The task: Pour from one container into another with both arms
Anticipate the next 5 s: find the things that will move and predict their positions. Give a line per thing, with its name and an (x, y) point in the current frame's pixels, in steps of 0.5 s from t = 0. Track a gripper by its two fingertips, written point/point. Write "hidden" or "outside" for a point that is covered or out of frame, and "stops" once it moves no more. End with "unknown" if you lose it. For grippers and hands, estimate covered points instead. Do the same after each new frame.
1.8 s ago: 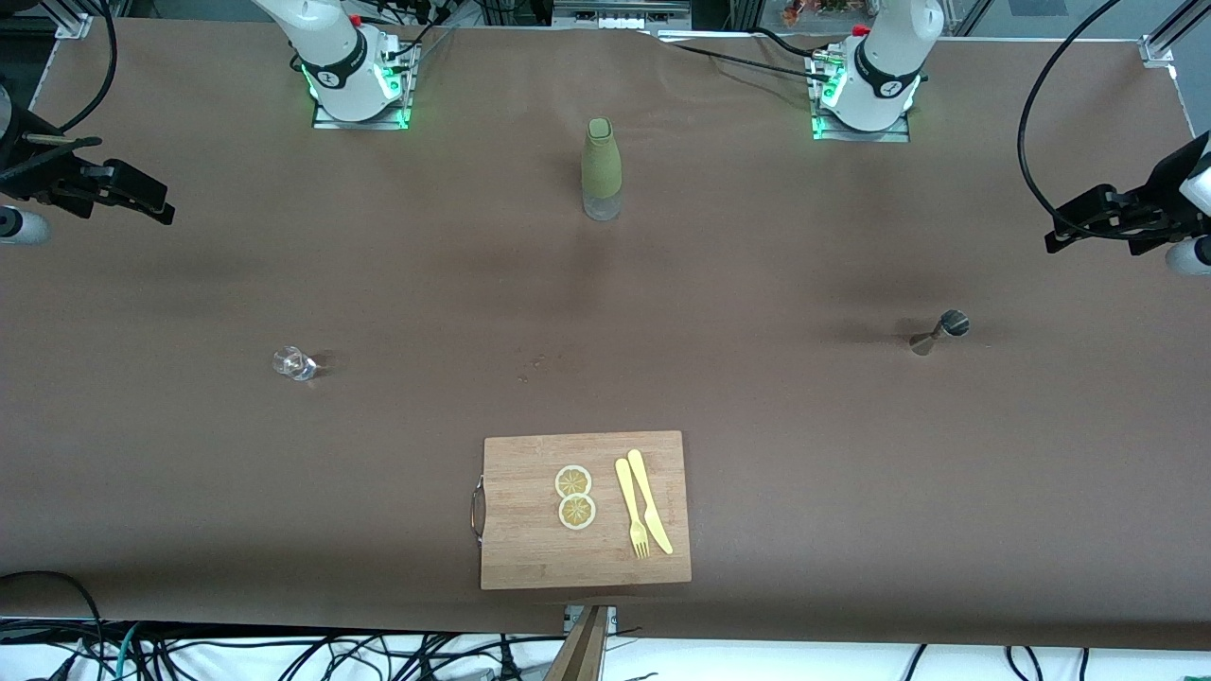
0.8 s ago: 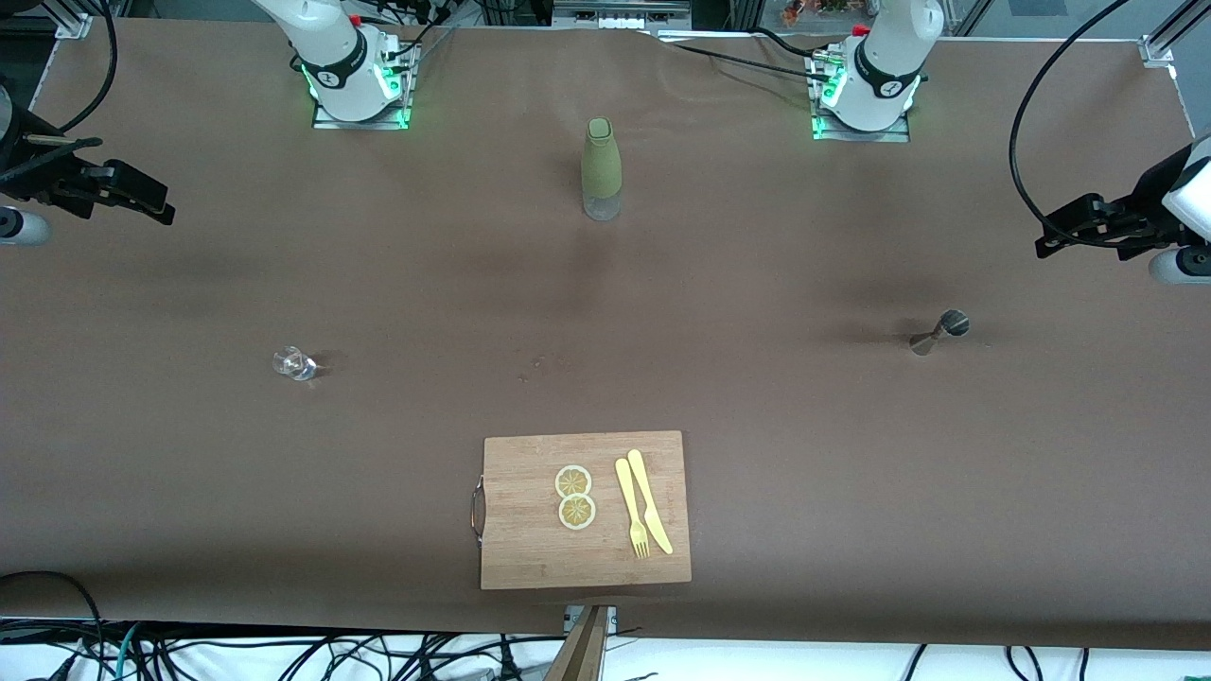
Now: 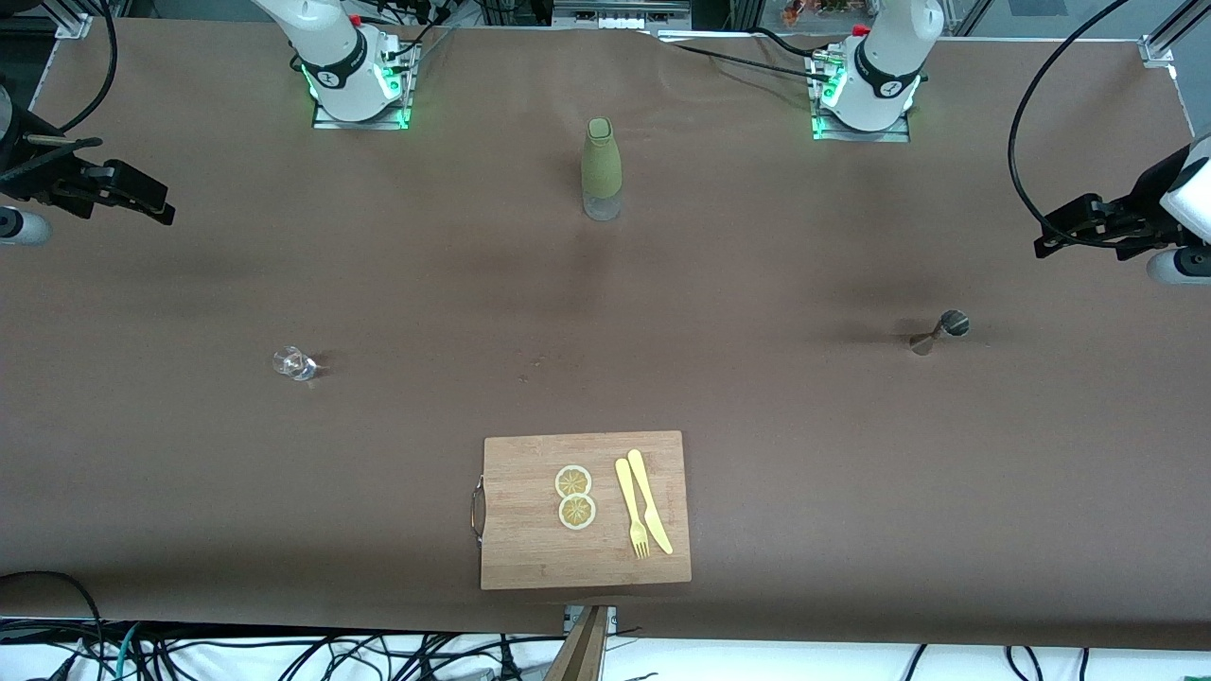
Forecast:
robot's left gripper: (1039, 250)/(1113, 251) (1025, 258)/(1096, 259) (1024, 258)/(1093, 259) (1065, 258)/(1133, 263) (1100, 258)/(1162, 275) (1145, 250)/(1207, 281) (1201, 236)/outside outside outside (1206, 244)/outside (1162, 259)/(1180, 318)
robot's right gripper: (91, 211)/(167, 217) (91, 211)/(167, 217) (91, 211)/(167, 217) (91, 211)/(167, 217) (91, 211)/(167, 218) (91, 211)/(167, 218) (91, 211)/(167, 218) (98, 224)/(172, 226) (84, 267)/(146, 238) (129, 296)/(168, 260) (167, 324)/(185, 281)

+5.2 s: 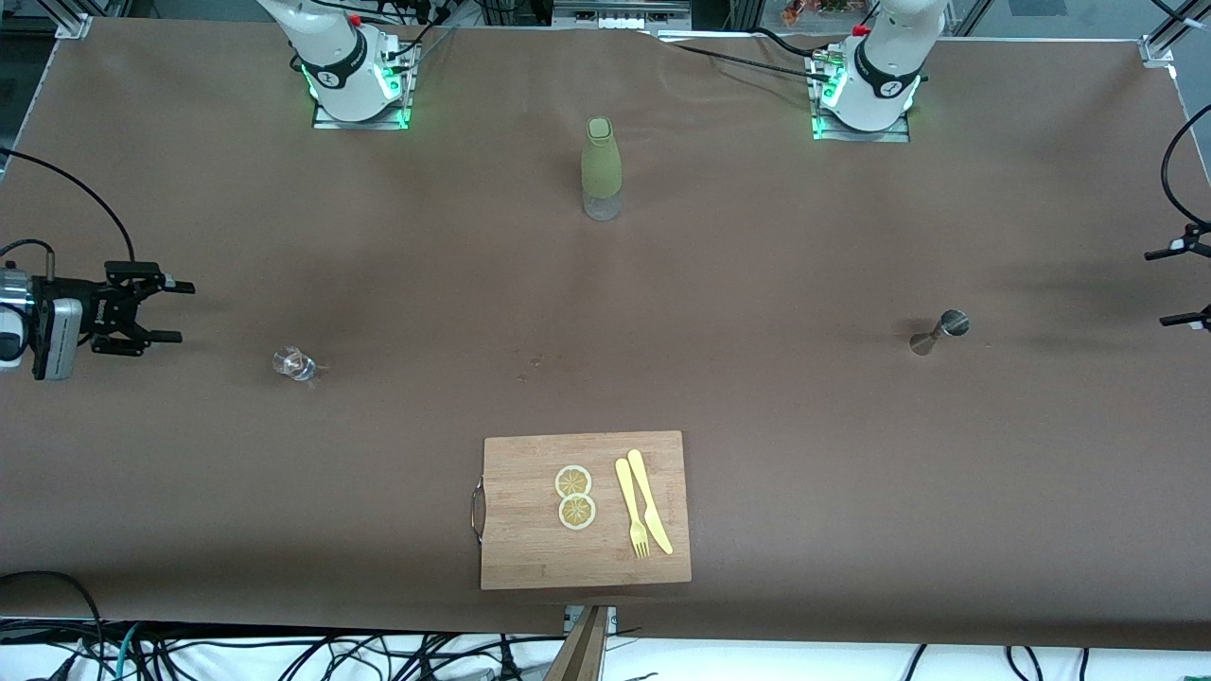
small clear glass cup: (295, 363) (295, 363) (295, 363) (295, 363) (295, 363) (295, 363) (295, 367) (295, 372) (295, 375) (300, 385) (310, 396)
robot's left gripper: (1145, 262)/(1159, 321) (1097, 270)/(1102, 328) (1061, 262)/(1063, 317) (1023, 271)/(1030, 323) (1000, 290)/(1014, 339) (969, 301)/(979, 350) (951, 305)/(960, 352) (936, 315)/(944, 362) (921, 318)/(929, 365) (908, 320)/(915, 367) (903, 334)/(906, 353)
robot's right gripper: (182, 336)/(194, 291) (213, 364)/(221, 314) (242, 378)/(252, 328) (267, 394)/(279, 346) (284, 394)/(294, 346) (296, 395)/(304, 347) (302, 392)/(309, 355) (304, 390)/(309, 359) (305, 389)/(310, 364) (311, 399)/(315, 374) (322, 412)/(327, 386)

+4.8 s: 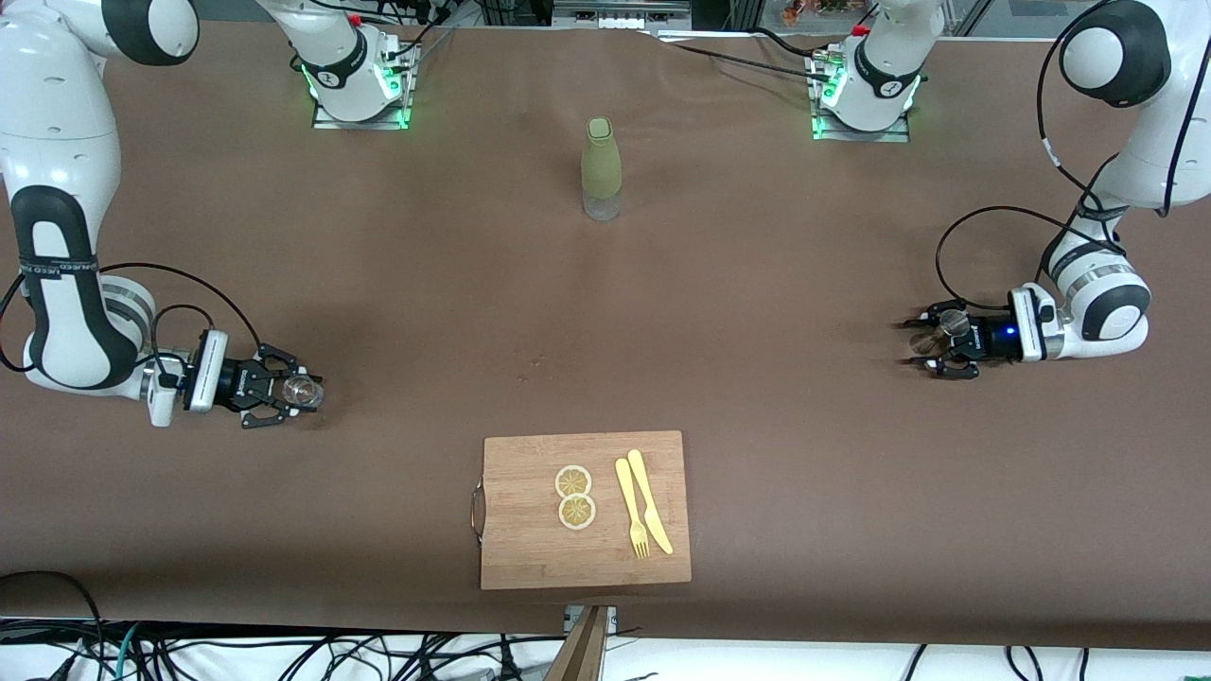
small clear glass cup: (305, 393) (316, 399) (326, 403) (332, 406) (345, 408) (372, 407) (403, 407) (434, 403) (462, 396) (489, 387) (516, 379)
metal jigger: (940, 333) (939, 333) (938, 334) (930, 342) (901, 353) (836, 362) (760, 367) (697, 367) (657, 367) (629, 366) (601, 365)
robot's left gripper: (905, 326)/(910, 361) (903, 341)/(904, 346) (904, 340)/(904, 344) (903, 346)/(903, 351) (870, 358)/(871, 363) (806, 365)/(806, 370) (725, 371)/(725, 376) (661, 370)/(662, 375) (621, 370)/(622, 375) (590, 370)/(592, 375) (578, 373)/(579, 378)
robot's right gripper: (315, 407)/(320, 381) (331, 416)/(336, 389) (338, 420)/(343, 393) (343, 421)/(349, 393) (358, 426)/(364, 397) (380, 427)/(386, 398) (412, 425)/(418, 396) (438, 423)/(444, 394) (470, 418)/(476, 389) (495, 411)/(502, 382) (513, 399)/(520, 370)

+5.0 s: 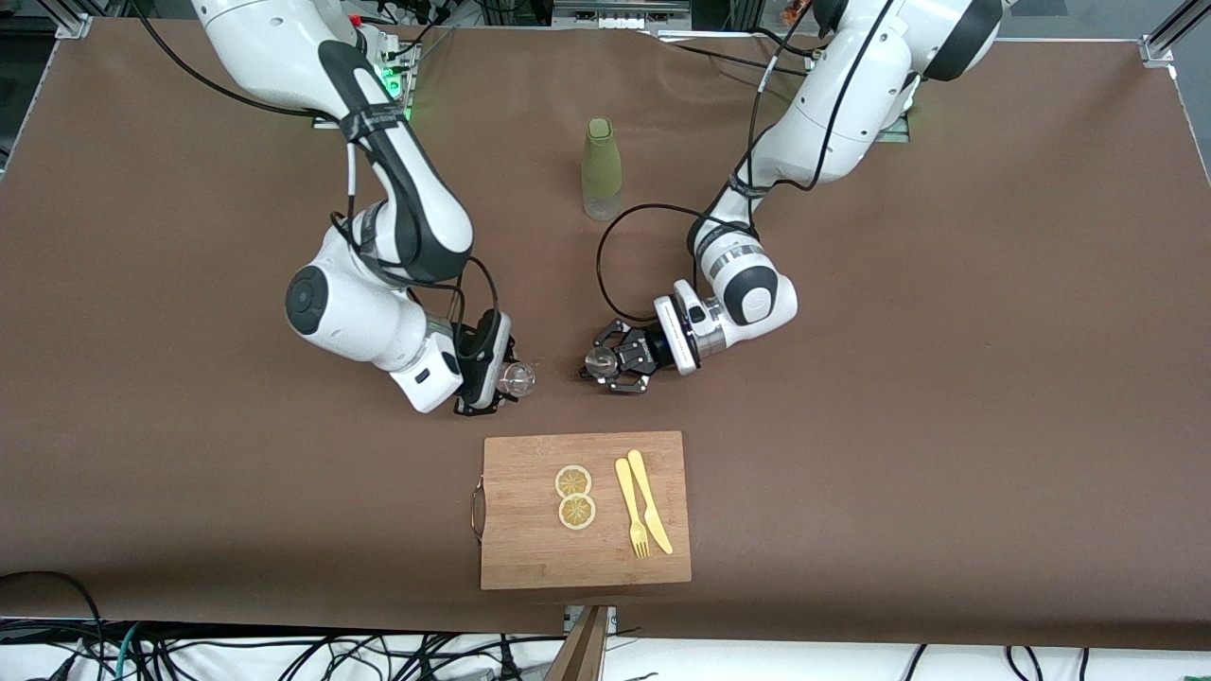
small clear glass cup: (517, 378) (539, 371) (562, 363) (577, 357) (577, 355) (577, 353) (577, 352) (577, 352) (577, 353) (575, 359) (502, 387)
robot's left gripper: (577, 373)/(579, 378) (565, 372)/(567, 377) (560, 370)/(563, 375) (556, 371)/(558, 375) (554, 370)/(556, 374) (554, 371)/(556, 376) (553, 372)/(555, 377) (553, 372)/(555, 377) (553, 373)/(555, 377) (554, 376)/(556, 380) (562, 387)/(564, 392)
robot's right gripper: (513, 398)/(520, 370) (524, 390)/(532, 362) (535, 383)/(544, 355) (545, 379)/(553, 351) (541, 381)/(546, 354) (538, 376)/(542, 349) (542, 371)/(544, 344) (543, 369)/(545, 343) (543, 369)/(547, 342) (551, 371)/(557, 343) (502, 407)/(512, 377)

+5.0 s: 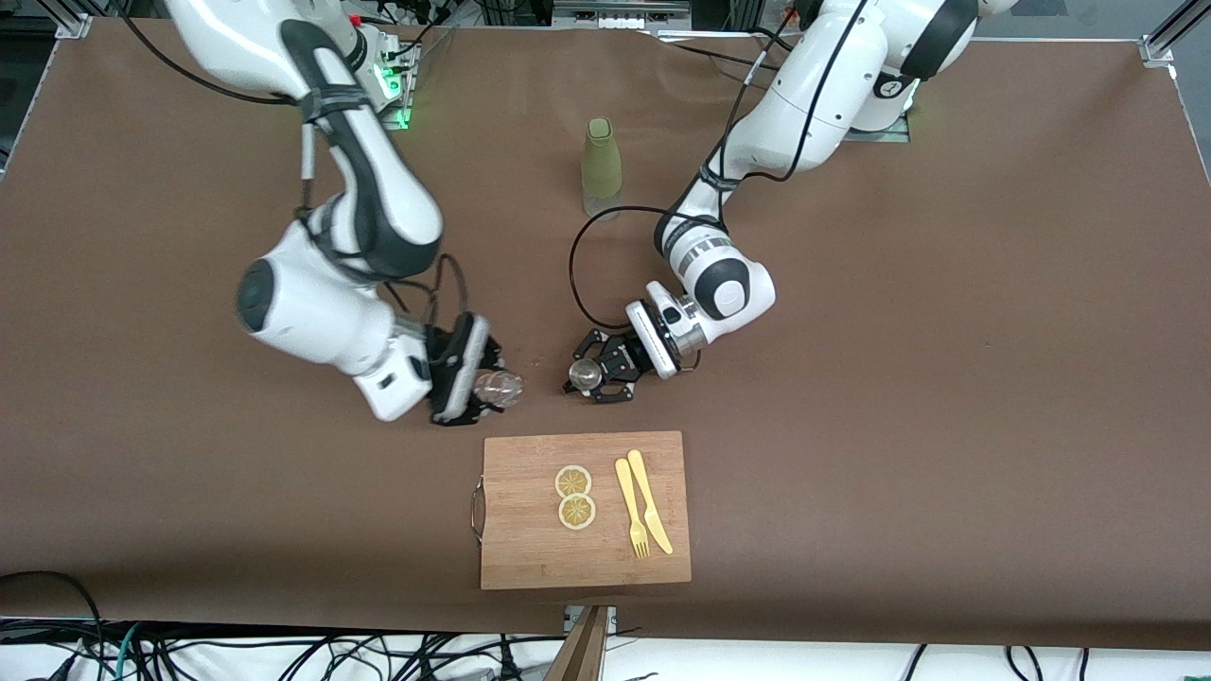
small clear glass cup: (500, 388) (412, 404) (353, 393) (311, 381) (303, 376) (311, 372) stops
metal jigger: (587, 378) (619, 399) (682, 406) (756, 404) (831, 386) (890, 363) (919, 348) (933, 346) stops
robot's left gripper: (562, 388)/(564, 393) (589, 412)/(592, 417) (653, 425)/(656, 430) (722, 414)/(724, 420) (798, 386)/(799, 392) (859, 362)/(860, 368) (885, 348)/(885, 354) (899, 351)/(900, 356) stops
robot's right gripper: (500, 408)/(510, 378) (417, 426)/(426, 394) (366, 413)/(373, 383) (318, 399)/(326, 372) (315, 393)/(321, 368) (321, 388)/(327, 364) (322, 387)/(328, 363) (305, 396)/(318, 351) (280, 398)/(295, 351) (230, 390)/(250, 340) (172, 354)/(211, 311)

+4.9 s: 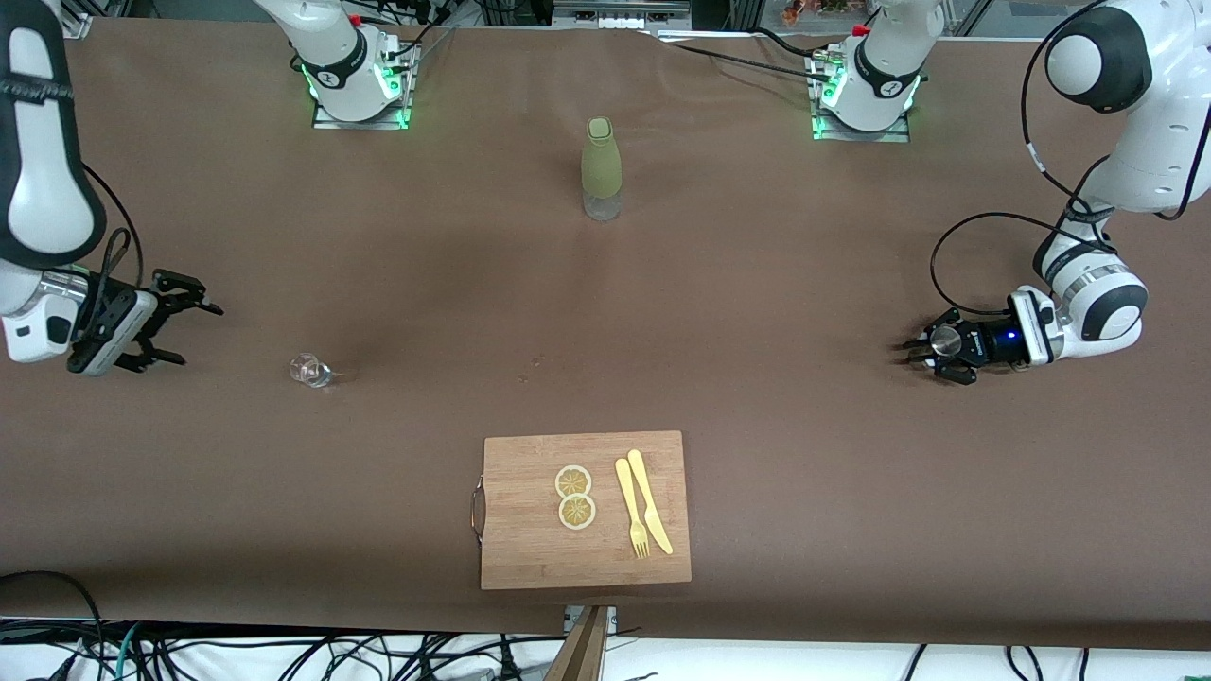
robot's left gripper: (905, 349)/(907, 360) (907, 329)/(918, 373) (925, 328)/(937, 375) (965, 317)/(974, 364) (1031, 318)/(1040, 370) (1089, 308)/(1102, 362) (1076, 296)/(1105, 343) (1026, 285)/(1072, 320) (982, 289)/(1034, 316) (964, 280)/(1029, 296) (1000, 236)/(1072, 243)
robot's right gripper: (183, 359)/(218, 314) (169, 336)/(227, 310) (191, 308)/(254, 300) (190, 291)/(256, 286) (162, 247)/(233, 251) (105, 209)/(181, 220) (78, 224)/(154, 236) (80, 231)/(156, 243) (85, 236)/(160, 247) stops

